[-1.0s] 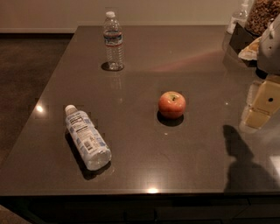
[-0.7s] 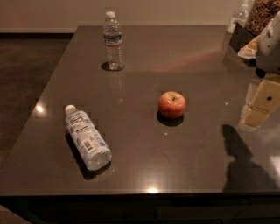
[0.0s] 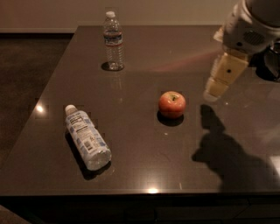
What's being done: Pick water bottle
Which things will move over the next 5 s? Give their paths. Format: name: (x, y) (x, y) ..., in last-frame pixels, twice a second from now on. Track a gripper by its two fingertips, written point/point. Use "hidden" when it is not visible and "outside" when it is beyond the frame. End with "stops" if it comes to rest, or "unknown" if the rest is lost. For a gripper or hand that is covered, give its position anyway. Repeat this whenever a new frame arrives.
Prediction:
clear ribbed water bottle: (113, 42) (113, 42) (113, 42) (113, 42) (113, 42) (113, 42) (113, 42) (113, 43) (110, 43) (110, 39) (104, 36)
robot gripper: (210, 98)/(215, 38) (173, 74)/(190, 25) (146, 62)/(170, 20) (129, 61)/(155, 20) (118, 57)/(147, 19) (107, 53)/(137, 20) (95, 49)/(128, 20) (90, 45)/(121, 24) (97, 41)/(116, 32) (99, 36)/(116, 29) (91, 33)/(109, 26)

